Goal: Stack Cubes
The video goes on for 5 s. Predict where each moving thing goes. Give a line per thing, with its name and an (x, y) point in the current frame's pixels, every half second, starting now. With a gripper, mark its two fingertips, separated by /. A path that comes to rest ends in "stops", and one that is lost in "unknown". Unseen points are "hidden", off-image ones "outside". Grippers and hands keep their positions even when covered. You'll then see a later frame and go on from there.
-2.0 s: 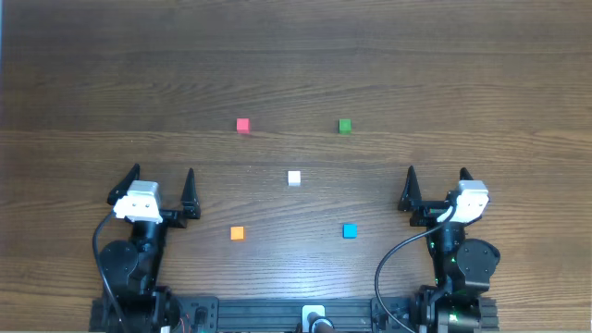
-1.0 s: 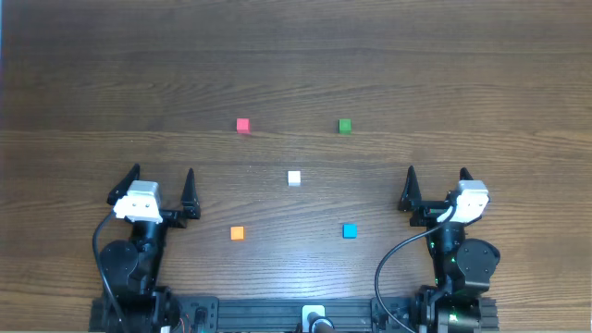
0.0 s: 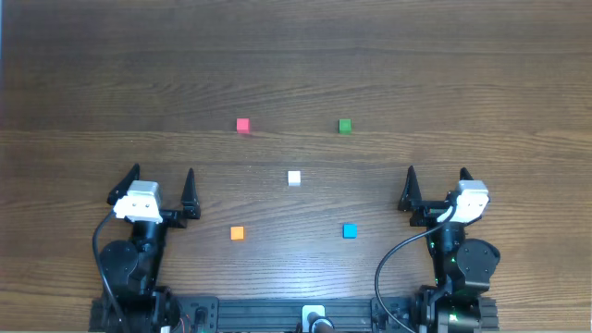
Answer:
robot's left gripper: (140, 167)/(190, 171) (141, 167)/(190, 170) (143, 172)/(189, 174) (189, 113)/(234, 112) (226, 127)/(263, 127) (224, 129)/(259, 129) (234, 129)/(255, 129) (238, 128)/(252, 129) (240, 128)/(249, 129) (261, 153)/(271, 153) (290, 174)/(300, 174)

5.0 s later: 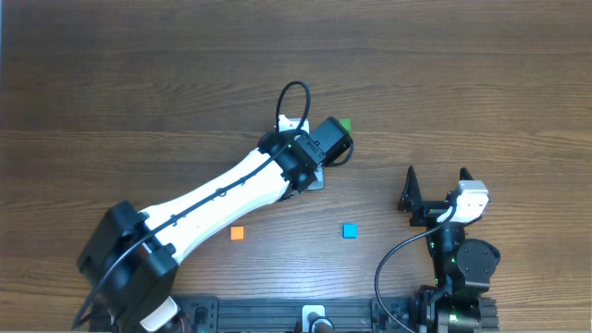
robot's left gripper: (290, 174)/(300, 174) (289, 173)/(299, 172) (292, 176)/(302, 175) (292, 177)/(301, 176) (292, 177)/(301, 176) (292, 177)/(301, 176) (291, 176)/(300, 175) (290, 175)/(300, 174) (290, 176)/(300, 175) (289, 176)/(302, 174) (275, 174)/(317, 170)

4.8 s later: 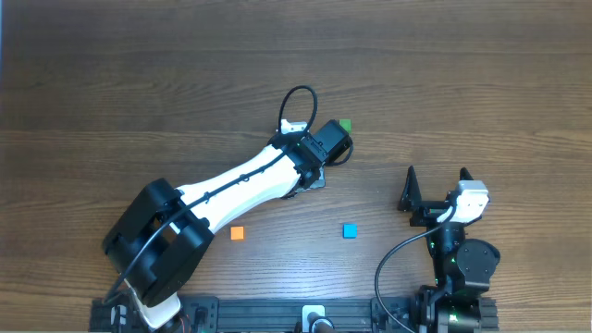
robot's left gripper: (282, 176)/(308, 174) (258, 159)/(305, 150) (210, 202)/(253, 189) (226, 222)/(268, 214) (225, 228)/(266, 222) (219, 236)/(260, 230) (231, 234)/(252, 232) (237, 234)/(246, 233) (255, 204)/(265, 202) (287, 162)/(297, 161) (292, 169)/(302, 168)

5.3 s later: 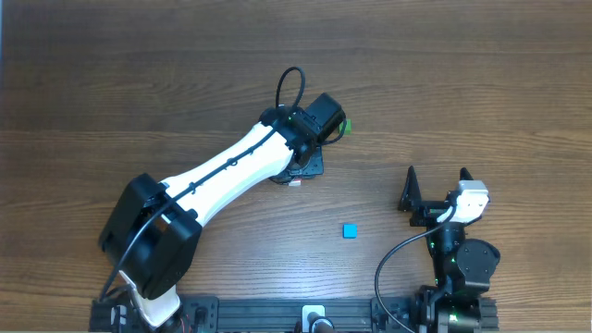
robot's left gripper: (292, 170)/(302, 169) (292, 172)/(301, 171) (288, 173)/(305, 171) (274, 167)/(316, 160) (244, 94)/(293, 78) (119, 104)/(174, 91) (120, 162)/(172, 160) (157, 162)/(202, 168) (152, 163)/(197, 168) (148, 168)/(194, 171) (148, 168)/(194, 171)

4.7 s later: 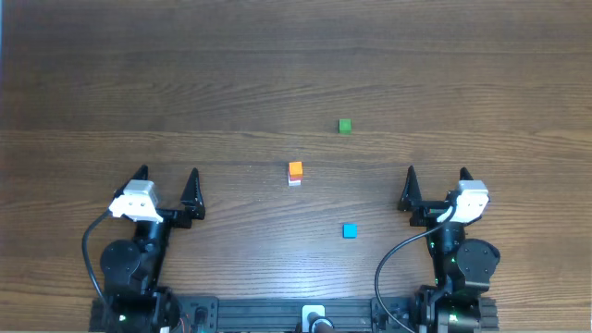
robot's right gripper: (412, 169)/(461, 170) (412, 169)/(461, 170) (419, 162)/(469, 163) (420, 155)/(474, 147) (397, 99)/(452, 91) (317, 111)/(360, 103) (323, 127)/(362, 126) (330, 125)/(367, 126) (326, 128)/(362, 127) stops

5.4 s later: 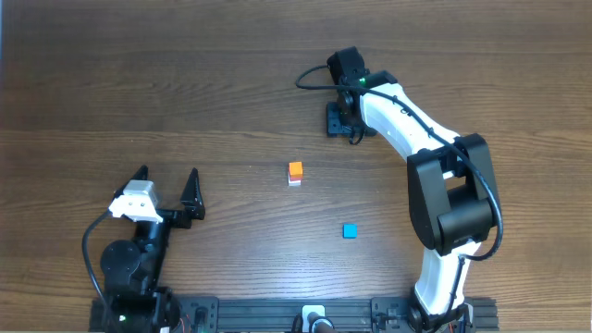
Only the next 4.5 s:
robot's right gripper: (334, 128)/(357, 127) (334, 128)/(356, 127) (332, 129)/(356, 129) (332, 127)/(355, 127) (333, 130)/(357, 130) (334, 129)/(355, 129) (338, 129)/(351, 129) (342, 129)/(347, 128) (339, 119)/(342, 119) (320, 160)/(325, 159)

